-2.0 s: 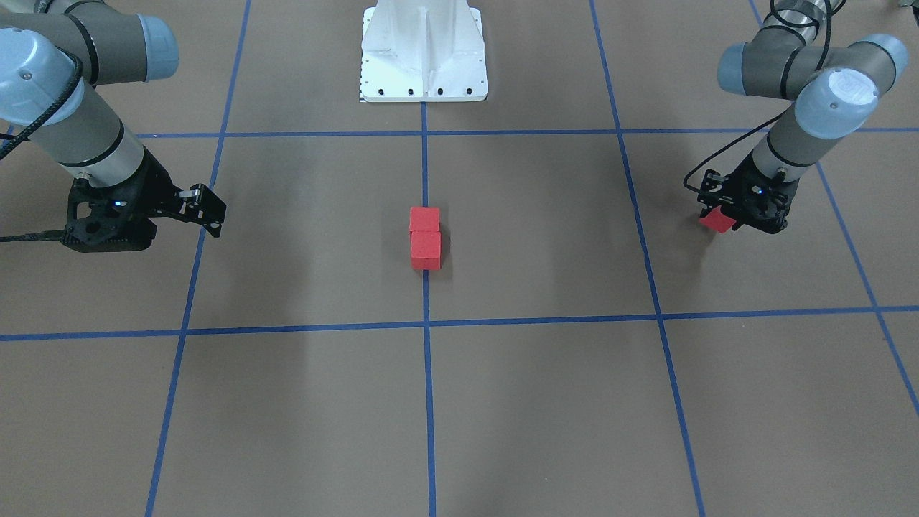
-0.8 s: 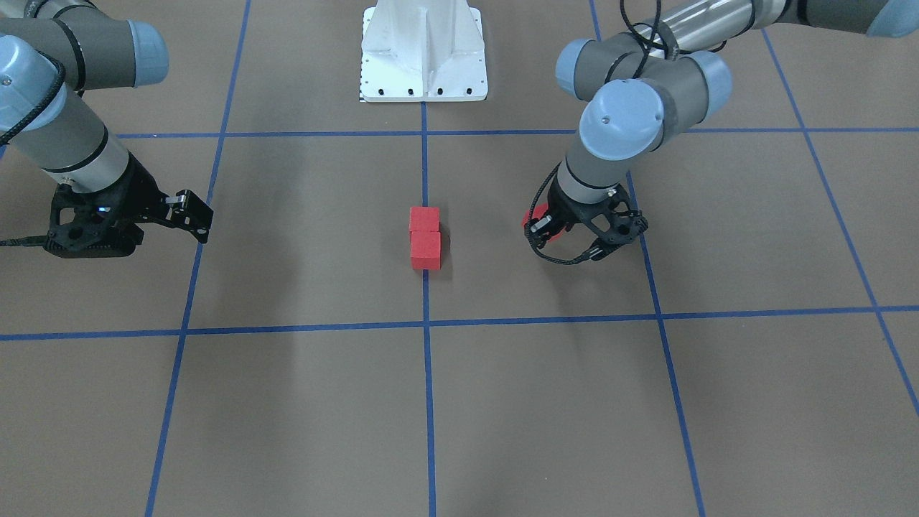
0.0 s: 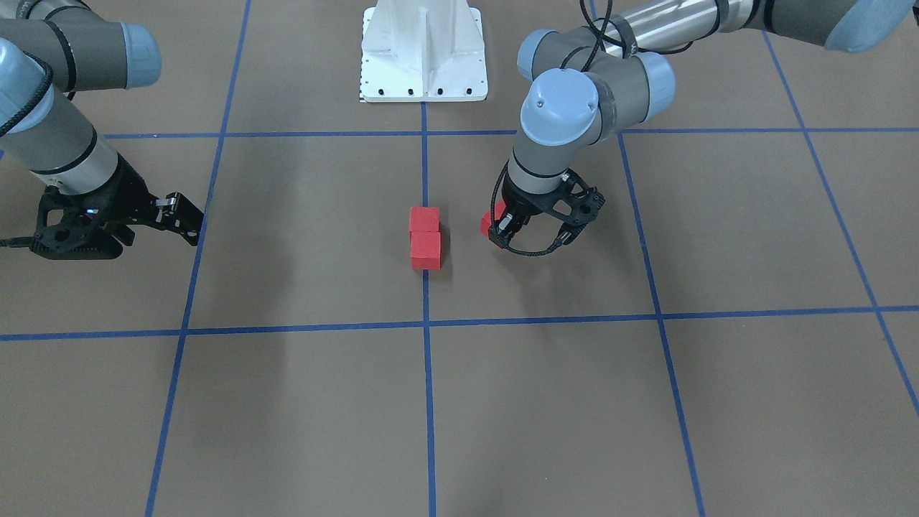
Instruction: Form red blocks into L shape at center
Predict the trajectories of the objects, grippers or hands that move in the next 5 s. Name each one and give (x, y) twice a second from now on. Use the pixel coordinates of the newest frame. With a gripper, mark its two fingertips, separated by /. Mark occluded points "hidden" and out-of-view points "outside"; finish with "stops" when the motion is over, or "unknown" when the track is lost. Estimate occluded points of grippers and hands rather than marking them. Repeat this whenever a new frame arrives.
red block: (495, 221) (483, 232) (471, 243) (466, 248) (463, 251) (461, 254) (459, 255) stops
robot's left gripper: (504, 236)/(489, 258) (491, 242)/(484, 268) (485, 239)/(484, 266) (476, 243)/(479, 270) (474, 245)/(477, 272) (472, 245)/(476, 272) (472, 244)/(476, 272) (470, 246)/(474, 273) (467, 246)/(471, 273) stops
robot's right gripper: (191, 241)/(131, 241) (169, 243)/(109, 240) (164, 244)/(104, 241) stops

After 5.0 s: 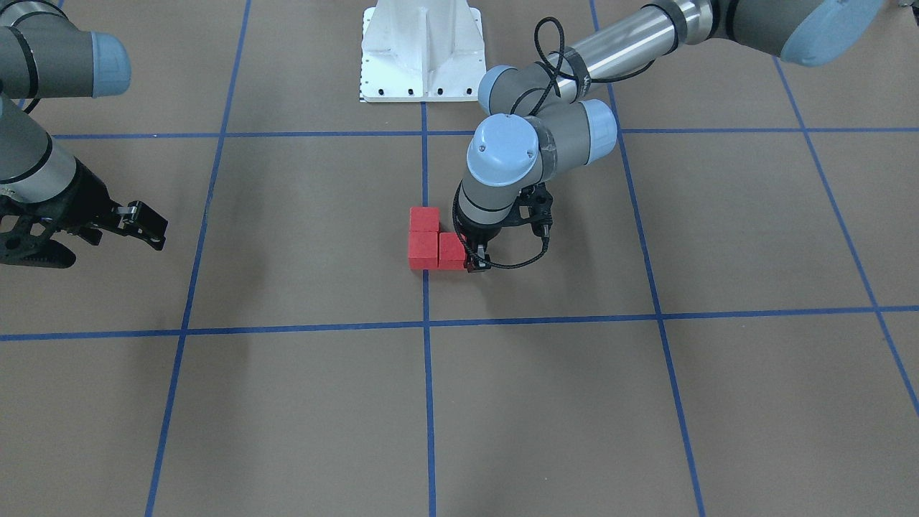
robot's left gripper: (464, 242)/(468, 269) (462, 239)/(465, 266) (463, 239)/(467, 266) (461, 227)/(468, 273) (457, 214)/(462, 262) (537, 191)/(534, 238) (709, 183)/(691, 219) (859, 185)/(826, 206) outside/(904, 197) outside outside
robot's right gripper: (161, 245)/(102, 241) (161, 245)/(102, 240) (160, 245)/(102, 241) (162, 244)/(103, 240) (162, 244)/(104, 240) (162, 244)/(102, 241) (138, 252)/(77, 250) (52, 247)/outside outside outside outside

